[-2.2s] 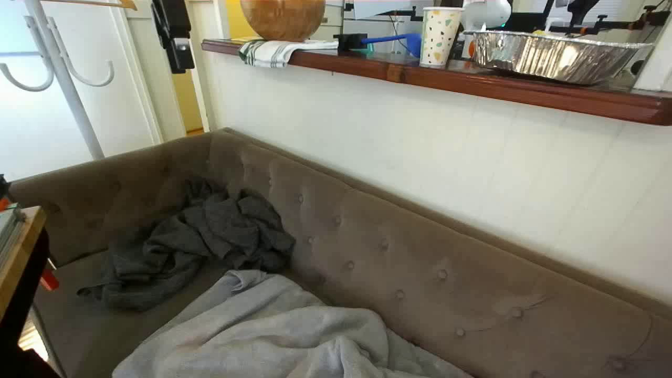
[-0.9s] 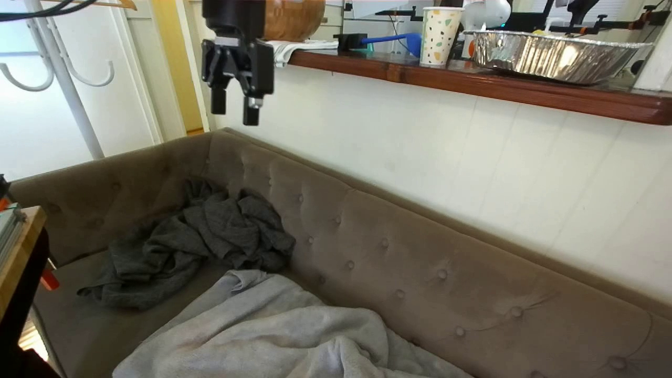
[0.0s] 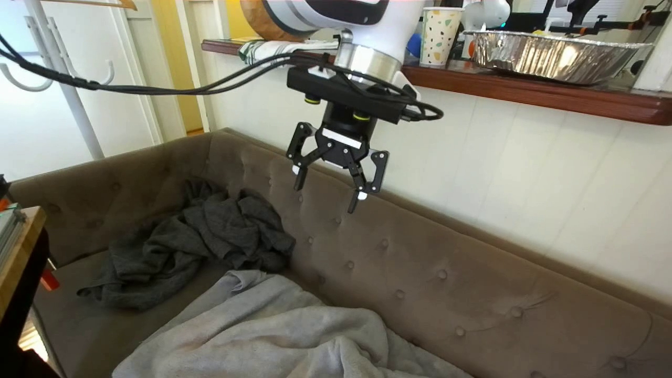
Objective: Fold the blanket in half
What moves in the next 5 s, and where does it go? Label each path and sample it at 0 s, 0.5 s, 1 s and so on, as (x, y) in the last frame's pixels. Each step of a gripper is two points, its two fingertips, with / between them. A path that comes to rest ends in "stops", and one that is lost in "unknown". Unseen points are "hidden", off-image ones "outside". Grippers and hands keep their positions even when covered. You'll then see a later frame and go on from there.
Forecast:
gripper: (353, 212)/(303, 192) (413, 223)/(364, 198) (434, 255)/(385, 223) (445, 277)/(395, 244) (456, 355)/(407, 313) outside/(391, 338) outside/(422, 359) outside outside outside outside

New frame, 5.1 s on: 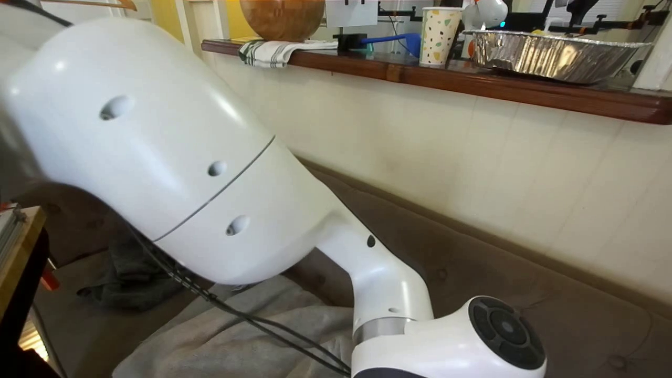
light gray blanket: (286, 340) (286, 340) (286, 340) (284, 340) (281, 339) (279, 338) (272, 334) (266, 332) (262, 332) stops
gripper: outside outside outside outside (358, 343)/(357, 341) (316, 315)/(315, 313) (262, 286)/(261, 285) (188, 271)/(187, 269) (125, 272)/(110, 258) (210, 267)/(175, 247) (319, 291)/(278, 268)

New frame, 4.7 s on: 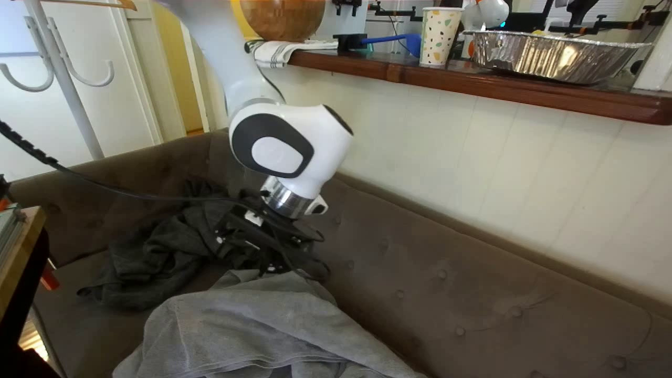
light gray blanket: (260, 332) (260, 332) (260, 332) (260, 332) (260, 332) (260, 332) (260, 332) (255, 331) (247, 330) (238, 329) (233, 328)
gripper: (258, 276)/(220, 255) (371, 303)/(329, 278) (411, 357)/(374, 324) outside/(371, 366) outside/(362, 345) (364, 377)/(368, 335) outside/(352, 362) outside (327, 369)/(327, 362) (298, 317)/(297, 310) (258, 296)/(256, 289)

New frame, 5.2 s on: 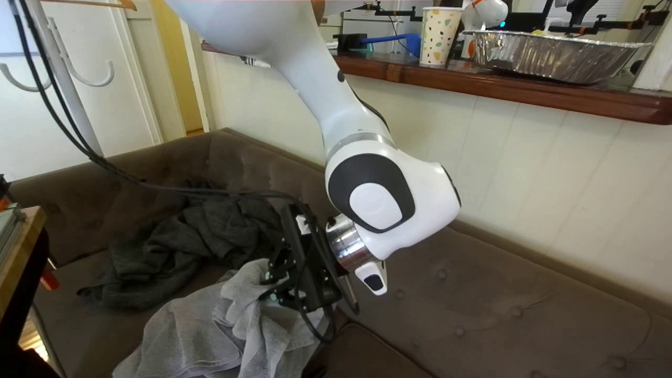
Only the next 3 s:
gripper: (261, 301)/(259, 294) (211, 297)/(209, 291) (172, 316)/(168, 312) (169, 327)/(159, 318) (181, 303)/(152, 275) (195, 262)/(150, 233) (220, 241)/(167, 223)

